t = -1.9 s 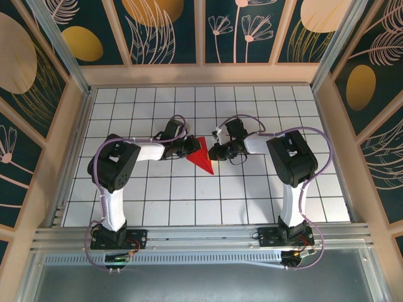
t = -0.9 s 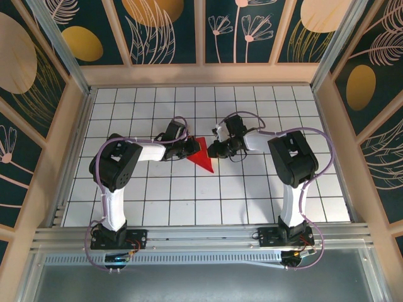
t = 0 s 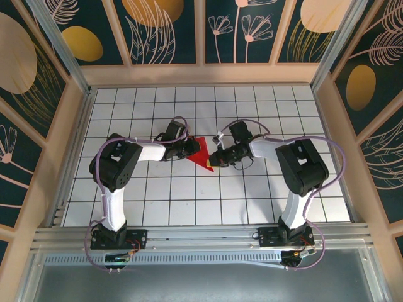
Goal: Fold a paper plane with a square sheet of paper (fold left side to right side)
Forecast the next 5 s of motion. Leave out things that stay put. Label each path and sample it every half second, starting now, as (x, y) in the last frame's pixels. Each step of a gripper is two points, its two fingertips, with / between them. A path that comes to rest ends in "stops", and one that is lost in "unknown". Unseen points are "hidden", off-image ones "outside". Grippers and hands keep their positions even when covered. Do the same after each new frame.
robot's right gripper: (207, 166)/(207, 166) (206, 165)/(206, 165) (206, 165)/(206, 165) (207, 169)/(207, 169) (208, 170)/(208, 170) (209, 172)/(209, 172) (212, 176)/(212, 176) (214, 164)/(214, 164) (205, 159)/(205, 159) (208, 161)/(208, 161) (207, 161)/(208, 161)

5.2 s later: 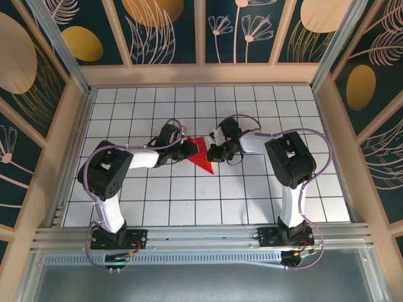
robot's left gripper: (197, 150)/(198, 150) (199, 149)/(200, 149) (198, 147)/(199, 147) (193, 144)/(195, 143) (184, 136)/(185, 136) (185, 135)/(186, 134) (198, 146)/(199, 145) stops
robot's right gripper: (208, 161)/(208, 161) (207, 161)/(208, 161) (208, 161)/(208, 161) (207, 160)/(208, 160) (207, 160)/(208, 160) (207, 160)/(207, 160) (207, 160)/(207, 160) (206, 153)/(206, 153) (204, 160)/(204, 160) (202, 158)/(202, 158) (200, 156)/(200, 156)

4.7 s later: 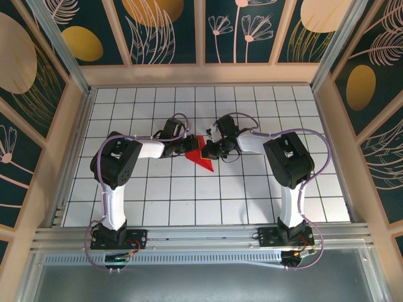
robot's right gripper: (201, 157)/(201, 157) (200, 157)/(200, 157) (200, 158)/(201, 158) (201, 159)/(201, 159) (203, 161)/(203, 161) (205, 164)/(205, 164) (204, 161)/(204, 161) (203, 162)/(203, 162) (204, 164)/(204, 164) (206, 166)/(206, 166) (209, 169)/(209, 169)

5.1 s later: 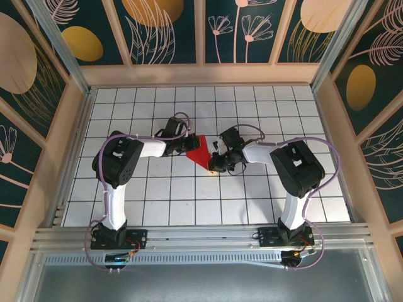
robot's left gripper: (198, 144)/(198, 144) (198, 144)/(198, 144) (198, 144)/(198, 144) (198, 144)/(199, 144) (198, 140)/(198, 140) (200, 147)/(200, 147) (201, 150)/(202, 150) (202, 148)/(203, 148) (202, 147)/(203, 147) (195, 140)/(196, 140) (193, 135)/(195, 135)
robot's right gripper: (209, 170)/(209, 170) (213, 173)/(213, 173) (205, 158)/(206, 158) stops

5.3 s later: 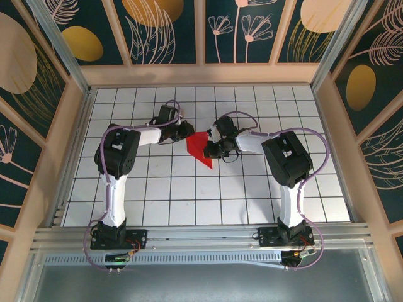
robot's left gripper: (191, 132)/(193, 132) (179, 127)/(180, 127) (198, 137)/(199, 137) stops
robot's right gripper: (206, 157)/(206, 157) (206, 157)/(206, 157) (207, 157)/(207, 157) (207, 156)/(207, 156) (208, 150)/(208, 150) (207, 146)/(207, 146) (204, 153)/(204, 153) (200, 148)/(200, 148) (199, 149)/(199, 149) (199, 148)/(199, 148) (199, 152)/(199, 152)

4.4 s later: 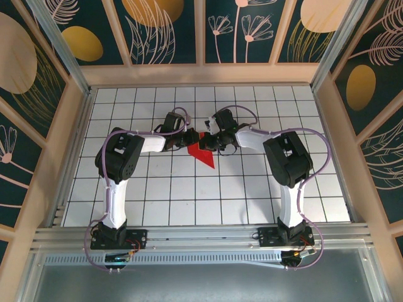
red folded paper: (200, 147) (200, 147) (200, 147) (200, 147) (200, 147) (200, 147) (199, 147) (199, 147) (198, 147) (202, 139) (208, 126)
robot's left gripper: (198, 139)/(198, 138) (198, 139)/(198, 138) (197, 139)/(198, 138) (198, 139)/(198, 138) (198, 139)/(198, 139) (197, 138)/(198, 138) (196, 126)/(200, 125) (168, 130)/(178, 128) (161, 137)/(172, 134) stops
robot's right gripper: (199, 148)/(199, 148) (199, 151)/(199, 151) (201, 153)/(201, 153) (205, 159)/(205, 159) (209, 165)/(209, 165) (214, 170)/(215, 170) (221, 150)/(227, 150) (212, 140)/(217, 139) (206, 142)/(210, 141) (203, 142)/(206, 142) (203, 142)/(203, 142)

